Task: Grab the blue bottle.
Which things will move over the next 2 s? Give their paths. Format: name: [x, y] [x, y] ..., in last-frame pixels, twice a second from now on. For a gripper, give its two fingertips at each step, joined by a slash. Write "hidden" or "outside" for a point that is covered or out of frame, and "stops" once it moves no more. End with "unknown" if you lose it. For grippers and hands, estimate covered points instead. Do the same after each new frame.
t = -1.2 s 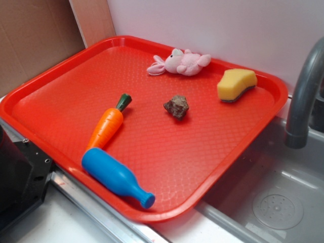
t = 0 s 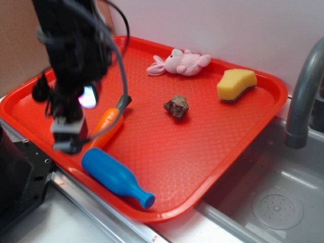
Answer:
blue plastic bottle: [115, 177] [119, 175] [137, 161] [143, 140] [133, 119]
orange toy carrot: [107, 126] [107, 126] hidden [104, 131] [101, 130]
robot's right gripper: [99, 111]/[87, 146] [121, 144]/[99, 179] [141, 144]/[121, 176] [145, 137]/[130, 162] [89, 78]/[85, 100]

